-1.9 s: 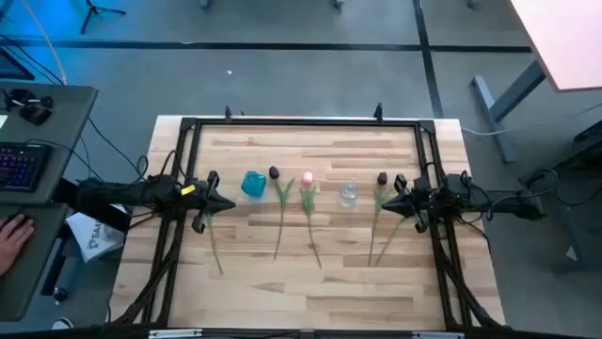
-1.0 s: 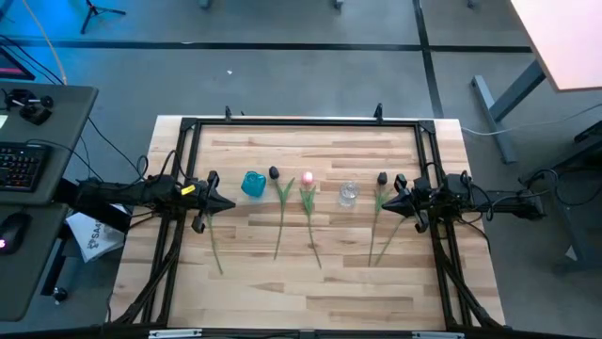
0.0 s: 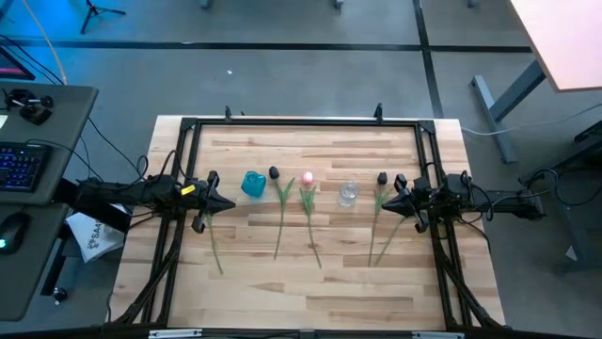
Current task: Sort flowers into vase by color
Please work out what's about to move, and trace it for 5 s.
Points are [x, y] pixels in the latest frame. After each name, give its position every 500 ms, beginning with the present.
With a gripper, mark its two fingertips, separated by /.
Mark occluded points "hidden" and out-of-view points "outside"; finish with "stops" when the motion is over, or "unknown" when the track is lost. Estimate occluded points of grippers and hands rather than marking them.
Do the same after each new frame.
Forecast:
black tulip: [377, 212] [377, 212] [377, 212] [377, 212] [377, 212] [377, 212] [377, 212] [377, 210] [376, 199] [374, 189] [367, 163]
pink tulip: [402, 220] [402, 220] [402, 220] [402, 220] [402, 220] [402, 220] [402, 220] [403, 221] [409, 222] [416, 224] [420, 225]
robot's right gripper: [383, 206]/[383, 206] [383, 206]/[383, 206] [383, 206]/[383, 206] [383, 206]/[383, 206] [417, 140]/[417, 140] [380, 149]/[380, 149] [372, 194]/[375, 192] [374, 214]/[386, 212] [371, 211]/[382, 209] [386, 204]/[387, 203] [360, 161]/[360, 161]

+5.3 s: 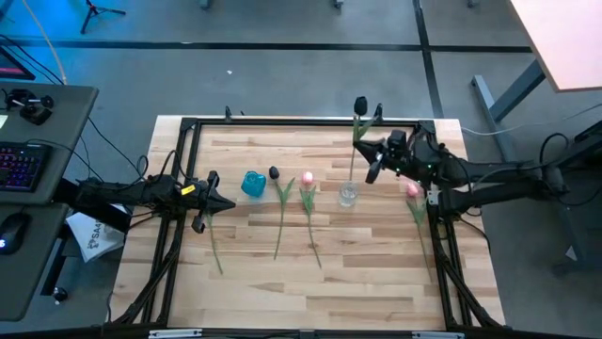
black tulip: [357, 135] [357, 143] [356, 150] [355, 158] [348, 160] stops
robot's left gripper: [235, 206]/[235, 206] [235, 206]/[235, 206] [235, 206]/[235, 206] [235, 206]/[235, 206] [235, 206]/[235, 206] [235, 199]/[235, 199] [227, 172]/[227, 172] [226, 176]/[226, 176] [229, 174]/[229, 174] [239, 166]/[239, 166] [211, 206]/[211, 206]
robot's right gripper: [353, 142]/[353, 142] [360, 143]/[360, 143] [355, 148]/[355, 148] [355, 157]/[357, 151] [374, 180]/[380, 169] [391, 192]/[400, 185] [399, 201]/[411, 196] [403, 198]/[414, 193] [403, 195]/[413, 190] [390, 165]/[399, 162] [389, 151]/[399, 149]

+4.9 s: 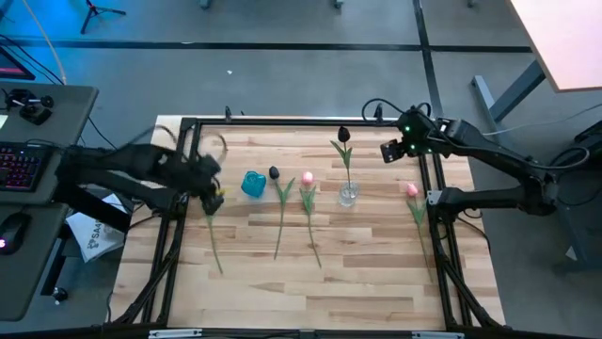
black tulip: [211, 222] [211, 222] [211, 222] [211, 222] [211, 222] [214, 220] [228, 214] [221, 130] [252, 114] [252, 120] [246, 130]
robot's left gripper: [221, 195]/[221, 195] [207, 216]/[211, 218] [208, 217]/[219, 217] [208, 224]/[219, 223] [204, 222]/[214, 221] [212, 220]/[214, 220] [225, 219]/[225, 219] [223, 137]/[223, 137] [258, 122]/[258, 122] [253, 132]/[253, 132] [247, 137]/[247, 137]

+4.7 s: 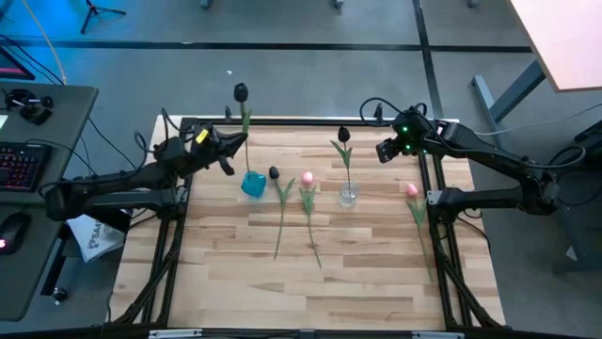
black tulip: [245, 122] [247, 135] [254, 147] [262, 156] stops
black tulip: [280, 206] [280, 206] [280, 206] [280, 206] [280, 206] [280, 206] [280, 206] [280, 206] [280, 206] [281, 212] [283, 221]
robot's left gripper: [247, 134]/[247, 134] [249, 140]/[249, 141] [250, 151]/[252, 155] [242, 138]/[247, 146] [262, 173]/[263, 181] [267, 220]/[272, 227] [282, 219]/[290, 223] [278, 208]/[287, 210] [278, 206]/[287, 207] [281, 203]/[282, 203] [287, 213]/[287, 213]
robot's right gripper: [383, 146]/[393, 142] [383, 145]/[392, 142] [382, 145]/[392, 142] [379, 148]/[387, 143] [391, 147]/[399, 141] [384, 152]/[390, 146] [379, 160]/[385, 156] [380, 158]/[386, 153] stops

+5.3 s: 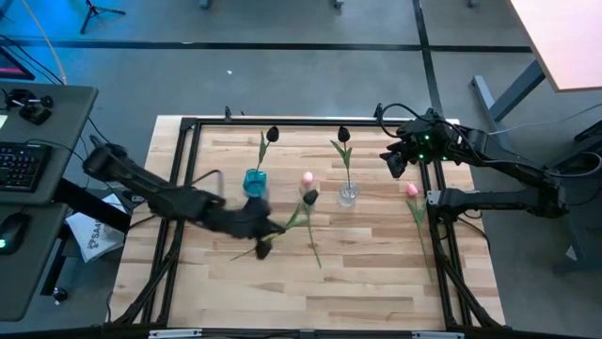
black tulip: [284, 227] [267, 174] [232, 133] [232, 128] [244, 128] [252, 137] [260, 149] stops
robot's left gripper: [283, 229]/[283, 229] [279, 179]/[279, 179] [240, 146]/[240, 146] [238, 138]/[238, 138] [248, 140]/[248, 140] [256, 148]/[256, 149] [251, 148]/[254, 153] [228, 135]/[229, 143] [218, 135]/[217, 143] [224, 135]/[220, 145] [226, 137]/[221, 146]
robot's right gripper: [381, 156]/[388, 150] [380, 155]/[387, 149] [380, 154]/[388, 148] [380, 151]/[388, 146] [381, 148]/[388, 143] [381, 148]/[388, 144] [379, 150]/[386, 145] [382, 161]/[388, 156] [379, 192]/[383, 186] [362, 216]/[365, 206] [349, 172]/[357, 164]

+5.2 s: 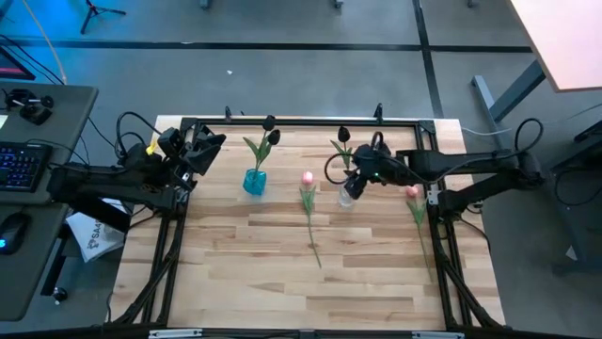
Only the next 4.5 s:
black tulip: [346, 160] [348, 151] [349, 143] [331, 167] [315, 188] [309, 193] [309, 193] [302, 187] [272, 163] [243, 138]
robot's left gripper: [226, 137]/[221, 146] [221, 135]/[217, 144] [220, 134]/[216, 144] [275, 172]/[274, 184] [301, 189]/[302, 203] [309, 196]/[311, 210] [310, 197]/[310, 202] [297, 195]/[297, 196] [241, 154]/[241, 154] [243, 141]/[243, 141]
robot's right gripper: [346, 171]/[353, 162] [345, 164]/[346, 163] [361, 121]/[361, 121] [320, 182]/[320, 182] [316, 192]/[316, 192] [308, 196]/[308, 196] [309, 198]/[308, 198] [319, 185]/[318, 173] [342, 176]/[343, 160] [335, 178]/[337, 163]

